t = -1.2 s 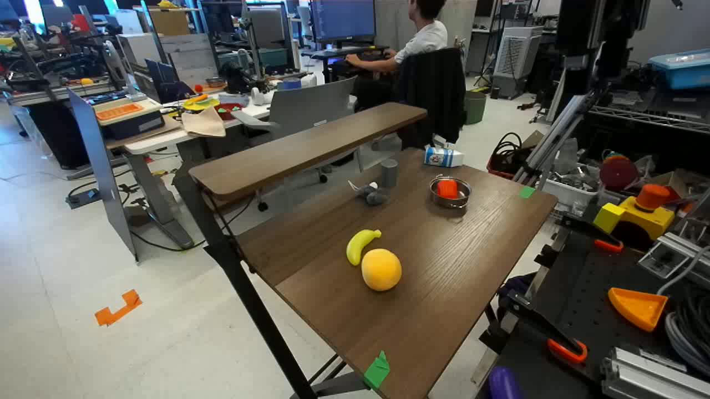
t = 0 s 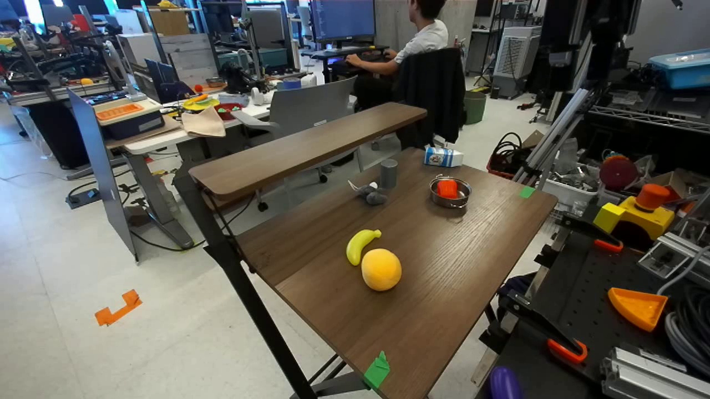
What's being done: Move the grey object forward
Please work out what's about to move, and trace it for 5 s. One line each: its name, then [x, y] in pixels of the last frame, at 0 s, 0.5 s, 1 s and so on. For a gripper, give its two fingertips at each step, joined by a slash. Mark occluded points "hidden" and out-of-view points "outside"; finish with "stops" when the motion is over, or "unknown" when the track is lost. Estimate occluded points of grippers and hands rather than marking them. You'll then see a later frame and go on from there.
grey cup: [388, 173] [388, 173] [388, 173] [388, 173] [388, 173] [388, 173] [388, 173] [390, 172] [402, 169] [425, 175] [445, 196]
gripper: [597, 78]/[563, 90] [553, 83]/[509, 79] [509, 96]/[469, 91] [481, 126]/[444, 126] [445, 151]/[412, 153] [416, 159]/[385, 162] [408, 163]/[378, 168] [400, 167]/[384, 171] [404, 166]/[390, 170] [430, 160]/[414, 164] [458, 199]/[442, 205]

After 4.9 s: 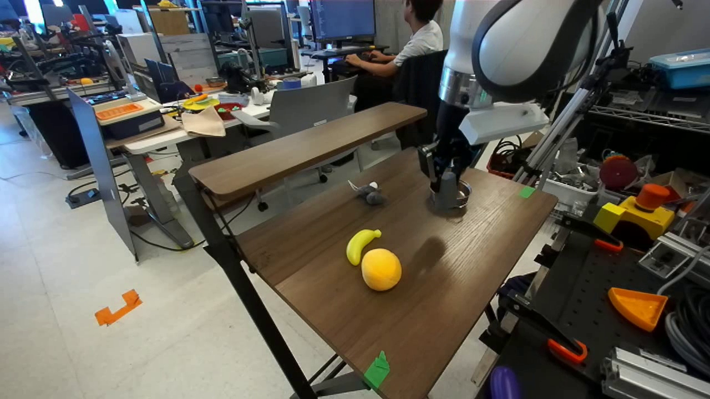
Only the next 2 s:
grey cup: [447, 190] [439, 214] [432, 236] stops
gripper: [452, 184]/[435, 189] [454, 225]/[438, 233] [436, 226]/[421, 235] [443, 224]/[418, 238] [448, 209]/[417, 227]

